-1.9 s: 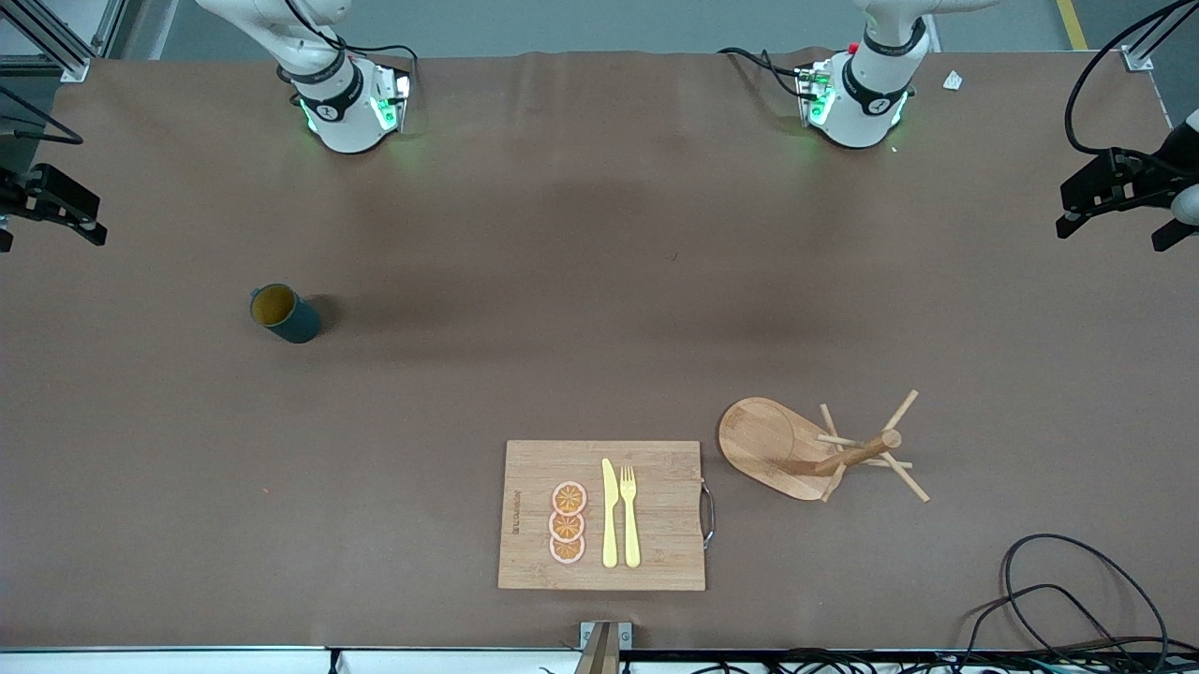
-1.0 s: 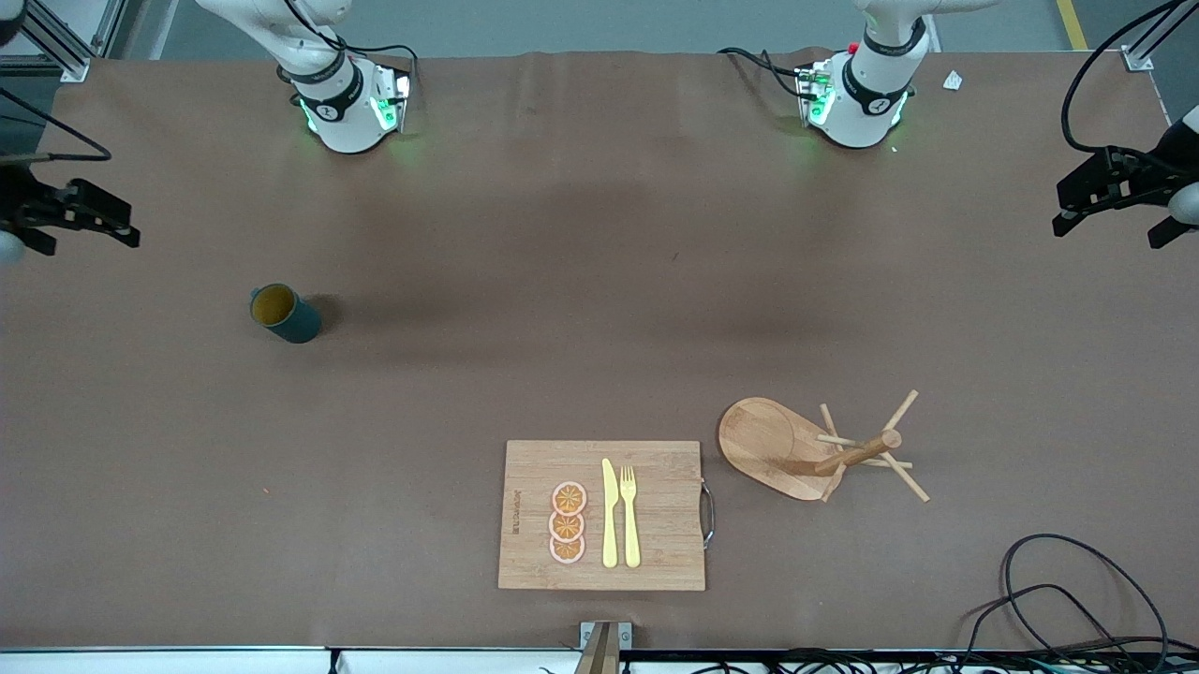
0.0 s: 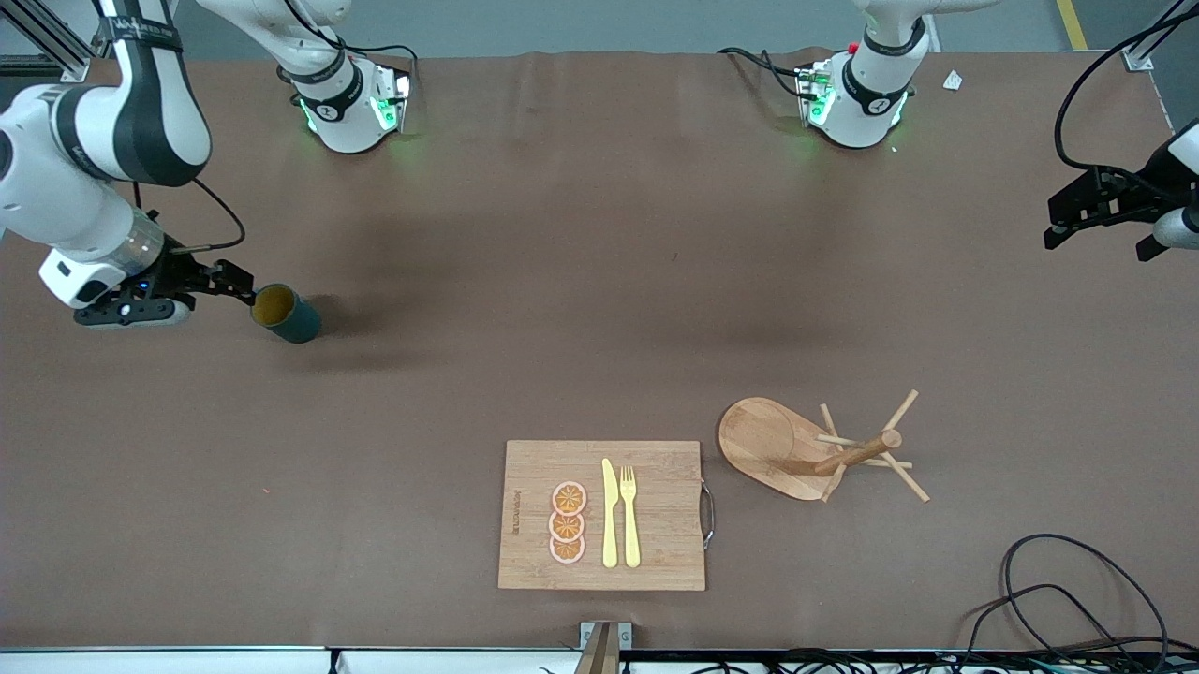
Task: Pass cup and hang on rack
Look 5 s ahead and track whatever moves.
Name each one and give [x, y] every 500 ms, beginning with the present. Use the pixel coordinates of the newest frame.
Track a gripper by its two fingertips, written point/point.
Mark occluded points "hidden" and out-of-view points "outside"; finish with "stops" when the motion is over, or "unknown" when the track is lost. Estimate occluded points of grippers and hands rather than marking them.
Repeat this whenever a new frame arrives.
dark teal mug: [285, 313] [285, 313] [285, 313] [285, 313] [285, 313] [285, 313] [285, 313] [284, 315] [284, 319] [283, 322] [323, 303]
robot's right gripper: [193, 304]/[249, 300] [233, 310]/[285, 306] [248, 317]/[298, 313] [255, 311]/[303, 309] [266, 305]/[313, 303] [279, 310]/[325, 309] [277, 315]/[317, 316] [277, 320]/[309, 322] [289, 323]/[297, 323] [291, 324]/[293, 324] [338, 304]/[340, 305]

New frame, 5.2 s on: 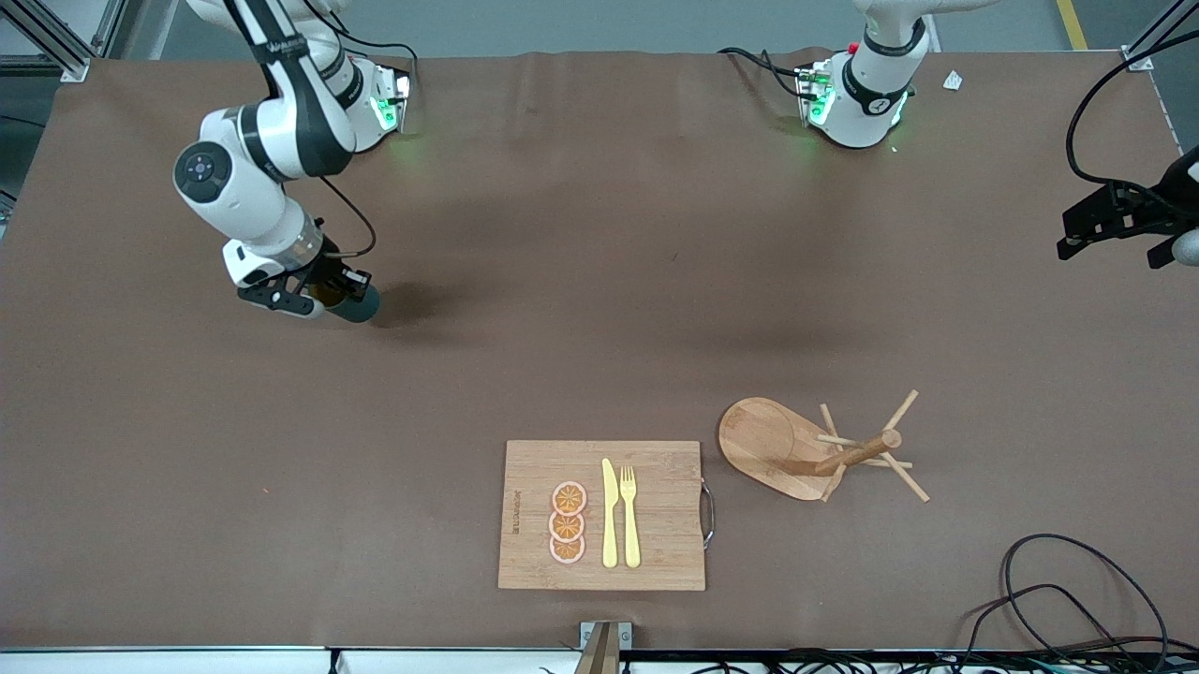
dark teal mug: [347, 292] [463, 252] [565, 238] [622, 241] [640, 252] [636, 262] [633, 270] stops
robot's left gripper: [1064, 253]/[1147, 261] [1073, 253]/[1157, 260] [1075, 254]/[1158, 260] [1074, 267]/[1156, 273] [1047, 296]/[1124, 294] [919, 297]/[989, 281] [838, 290]/[905, 269] [769, 284]/[834, 259] [750, 289]/[811, 262] [725, 281]/[786, 254] [680, 271]/[740, 246]
robot's right gripper: [356, 295]/[359, 296] [469, 253]/[471, 254] [570, 240]/[573, 241] [635, 251]/[637, 252] [655, 258]/[657, 260] [650, 272]/[652, 274] [642, 281]/[644, 283] [638, 280]/[645, 288] [629, 269]/[659, 299] [562, 272]/[604, 306] [408, 280]/[468, 300]

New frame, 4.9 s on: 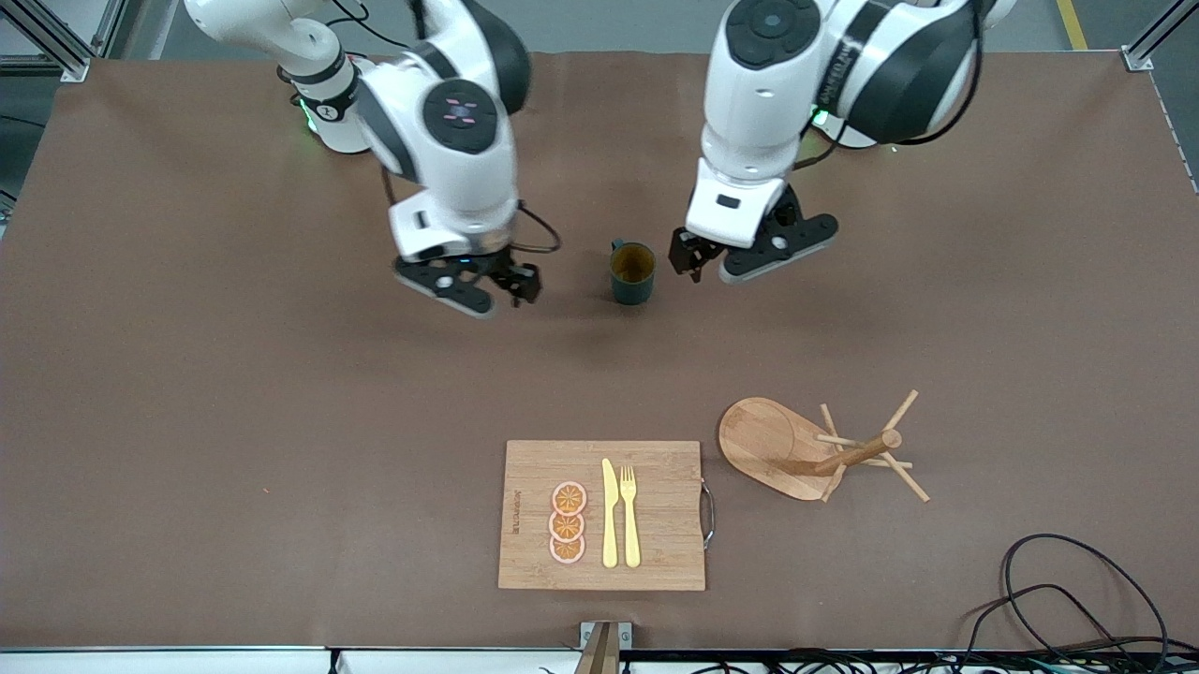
dark teal mug: [633, 273] [633, 273] [633, 273] [633, 273] [633, 273] [633, 273] [633, 273] [633, 273] [631, 280] [628, 286] [630, 297]
robot's left gripper: [695, 275]/[755, 250] [629, 255]/[685, 229] [595, 251]/[642, 223] [593, 260]/[634, 233] [601, 271]/[640, 244] [594, 264]/[633, 238] [598, 265]/[636, 240] [606, 273]/[638, 251] [617, 269]/[625, 263] [599, 280]/[608, 274] [597, 278]/[606, 270]
robot's right gripper: [457, 276]/[512, 301] [264, 283]/[335, 292] [102, 278]/[181, 275] [10, 270]/[94, 266] [17, 272]/[100, 266] [17, 272]/[100, 266] [15, 272]/[98, 266] [32, 271]/[110, 265] [47, 257]/[122, 259] stops

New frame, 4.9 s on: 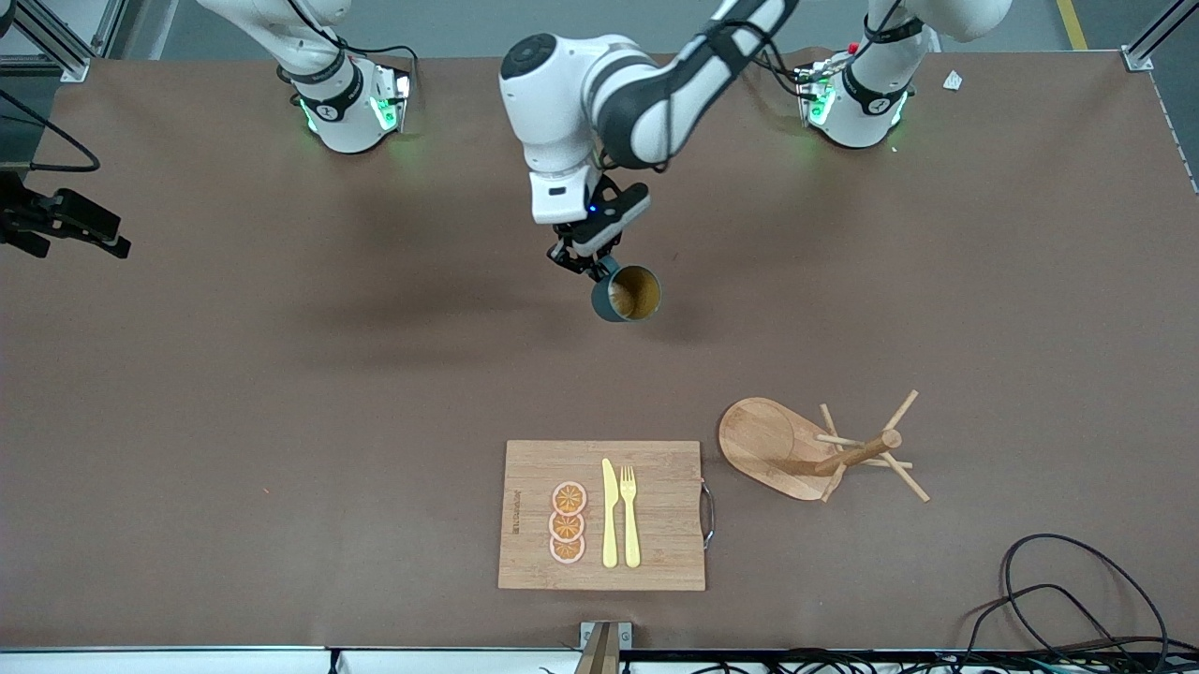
dark teal mug: [626, 292] [656, 328] [685, 363] [718, 395] [765, 407] [804, 417] [817, 429] [819, 434] stops
robot's left gripper: [595, 277]/[605, 269] [612, 299]/[621, 290] [645, 350]/[650, 339] [705, 374]/[708, 362] [765, 384]/[767, 373] [806, 391]/[808, 382] [827, 398]/[828, 390] [839, 411]/[840, 384] [887, 388]/[900, 357] [916, 339]/[967, 324] [948, 292]/[1017, 287]

